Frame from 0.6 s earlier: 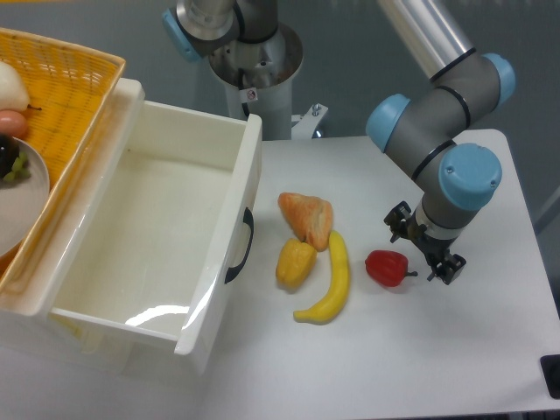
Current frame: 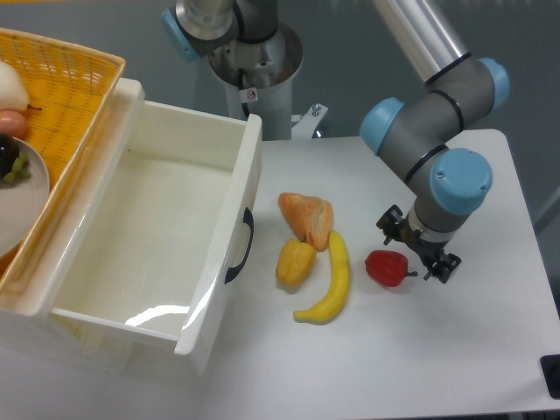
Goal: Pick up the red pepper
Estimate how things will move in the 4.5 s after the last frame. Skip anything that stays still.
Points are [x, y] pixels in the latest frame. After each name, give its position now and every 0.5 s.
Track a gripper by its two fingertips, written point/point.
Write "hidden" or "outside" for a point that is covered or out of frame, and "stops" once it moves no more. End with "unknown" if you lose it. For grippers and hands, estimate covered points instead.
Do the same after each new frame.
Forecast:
red pepper: [388, 268] [388, 268] [388, 268] [388, 268] [388, 268] [388, 268] [387, 268] [386, 271] [393, 276] [418, 281]
gripper: [427, 274]/[391, 242] [423, 253]/[380, 233] [415, 241]/[369, 241] [426, 245]/[385, 259] [419, 249]/[383, 271] [412, 252]/[380, 276] [409, 259]/[380, 283] [401, 266]/[380, 282] [402, 279]/[395, 285] [426, 286]/[415, 290]

